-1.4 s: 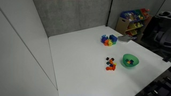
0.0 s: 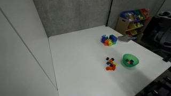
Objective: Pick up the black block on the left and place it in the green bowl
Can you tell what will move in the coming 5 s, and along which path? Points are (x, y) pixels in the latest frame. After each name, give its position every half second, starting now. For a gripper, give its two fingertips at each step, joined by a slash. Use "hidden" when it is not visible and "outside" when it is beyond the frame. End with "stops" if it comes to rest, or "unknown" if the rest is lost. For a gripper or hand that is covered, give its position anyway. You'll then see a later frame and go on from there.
gripper: outside (154, 37)/(151, 41) (142, 44)/(138, 49) (131, 49)/(128, 54) (123, 49)/(121, 54) (116, 50)/(113, 55) (111, 53)/(109, 57) (110, 55)/(107, 59) (110, 56)/(107, 60) (110, 56)/(107, 60) (109, 58)/(107, 61)

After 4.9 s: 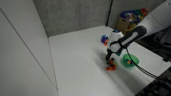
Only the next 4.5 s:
black block: (107, 59) (108, 56) (108, 53) (114, 52) (124, 52) (130, 54) (129, 61) stops
gripper: (109, 58)/(107, 61) (108, 57)/(107, 59) (108, 54)/(107, 55) (113, 50)/(112, 51) (125, 50)/(124, 51) (133, 54)/(131, 56) (134, 57)/(132, 59) (136, 51)/(131, 55) (139, 44)/(134, 48) (148, 35)/(142, 39)

